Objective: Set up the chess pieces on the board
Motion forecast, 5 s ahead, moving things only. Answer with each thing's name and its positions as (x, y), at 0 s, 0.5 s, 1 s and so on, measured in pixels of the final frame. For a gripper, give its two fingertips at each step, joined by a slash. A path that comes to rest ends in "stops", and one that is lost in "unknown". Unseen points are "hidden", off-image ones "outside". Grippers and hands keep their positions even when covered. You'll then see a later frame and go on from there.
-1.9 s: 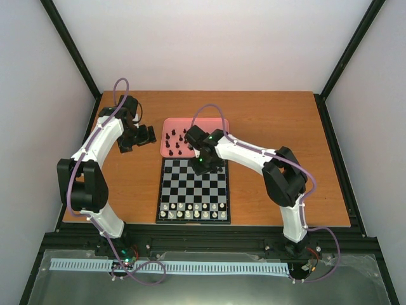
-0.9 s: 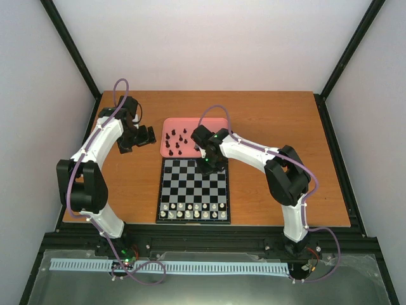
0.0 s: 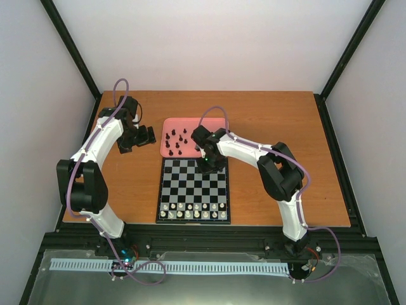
robot's right gripper: (207, 172)/(208, 172) (206, 169)/(209, 169) (185, 130)/(198, 127) (182, 138)/(193, 135) (183, 140)/(189, 139) (184, 140)/(188, 139) (185, 140)/(186, 139) (185, 137)/(186, 137) (186, 166)/(187, 166) stops

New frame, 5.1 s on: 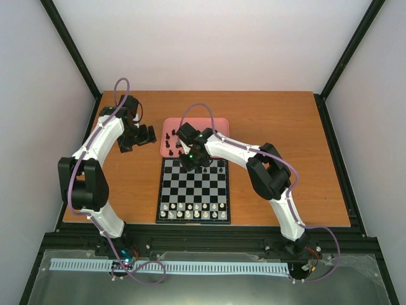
robot's right gripper: (187, 168)/(189, 167) (188, 168)/(190, 167) (188, 168)/(191, 166) (180, 158)/(189, 155) (176, 150)/(185, 146) (176, 150)/(181, 148) (179, 152)/(182, 151) (180, 150)/(181, 150) (182, 151)/(183, 150) (181, 165)/(182, 165) (181, 167)/(182, 167)

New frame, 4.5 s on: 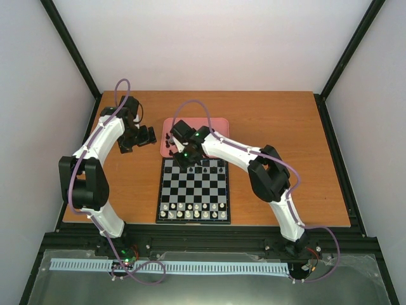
robot's left gripper: (133, 150)/(154, 143) (132, 150)/(154, 143) (132, 150)/(154, 143) (132, 150)/(154, 143) (132, 150)/(154, 143) (132, 150)/(154, 142) (132, 150)/(154, 142) (131, 149)/(153, 142) (132, 148)/(154, 142) (152, 144)/(168, 141) (160, 140)/(172, 137)
robot's right gripper: (181, 165)/(182, 165) (181, 167)/(182, 167) (182, 167)/(183, 166) (181, 169)/(185, 167) (178, 166)/(184, 163) (173, 159)/(180, 155) (169, 140)/(178, 137) (175, 135)/(184, 133) (186, 127)/(196, 125) (195, 121)/(204, 119) (204, 128)/(213, 127)

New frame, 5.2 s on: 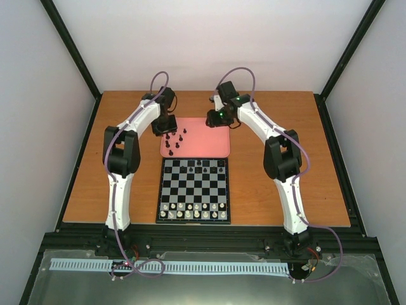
tall black chess piece: (167, 144) (167, 144) (167, 144) (167, 144) (168, 144) (168, 139) (181, 142) (190, 152) (190, 161) stops
robot's left gripper: (164, 136)/(173, 134) (164, 142)/(171, 140) (166, 143)/(171, 142) (166, 144)/(170, 143) (168, 144)/(170, 144) (166, 140)/(168, 139) (183, 142)/(185, 142) (188, 154)/(190, 154) (189, 160)/(191, 160) stops

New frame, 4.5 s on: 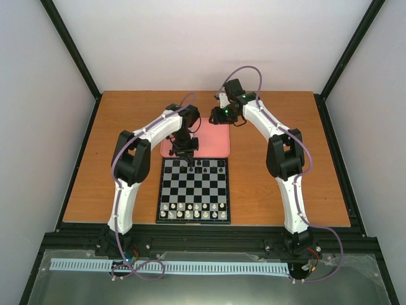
robot's left gripper: (190, 162)/(192, 162) (191, 161)/(193, 160) (190, 160)/(192, 160) (188, 160)/(192, 160) (187, 160)/(194, 159) (182, 150)/(194, 149) (162, 148)/(173, 147) (165, 147)/(174, 146) (167, 152)/(173, 152) (171, 152)/(172, 152) (169, 146)/(170, 146)

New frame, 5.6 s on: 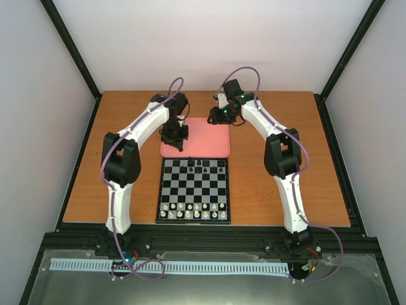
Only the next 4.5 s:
black bishop: (181, 149) (182, 155) (183, 159) (183, 161) stops
robot's left gripper: (180, 148)/(181, 148) (181, 158)/(183, 158) (183, 160)/(184, 160) (183, 161)/(185, 160) (183, 161)/(186, 161) (182, 160)/(187, 159) (173, 144)/(184, 143) (163, 137)/(173, 135) stops

